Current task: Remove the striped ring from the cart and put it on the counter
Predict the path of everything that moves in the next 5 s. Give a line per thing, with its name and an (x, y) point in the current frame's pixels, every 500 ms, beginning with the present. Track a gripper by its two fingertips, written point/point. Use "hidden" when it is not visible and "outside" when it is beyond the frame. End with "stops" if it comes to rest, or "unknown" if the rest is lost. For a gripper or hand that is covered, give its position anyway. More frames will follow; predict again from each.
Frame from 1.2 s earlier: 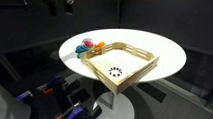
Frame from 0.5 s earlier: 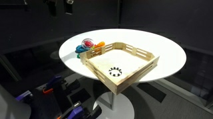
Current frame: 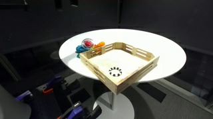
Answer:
gripper: (73, 6)/(60, 11) (93, 7)/(79, 11) (110, 25)/(97, 24) (113, 41)/(101, 37) (113, 41)/(101, 38) (116, 47)/(105, 42) (117, 59)/(107, 51) (117, 66)/(108, 58) (115, 70)/(107, 61) (113, 70)/(106, 61) (112, 70)/(106, 61)

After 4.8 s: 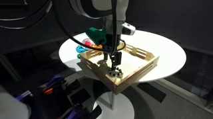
black and white striped ring: (115, 72) (114, 70) (112, 66) (111, 61) (103, 53) (96, 44) (91, 39) (89, 41) (88, 43) (88, 45) (89, 48)
gripper: (113, 70)/(106, 61) (112, 69)/(107, 62) (110, 66)/(109, 64) (110, 61)/(108, 59) (104, 49)/(103, 49) (96, 40)/(94, 40) (87, 39)/(85, 38) (82, 40)/(80, 40) (82, 42)/(81, 42) (86, 44)/(85, 44) (88, 46)/(83, 44)

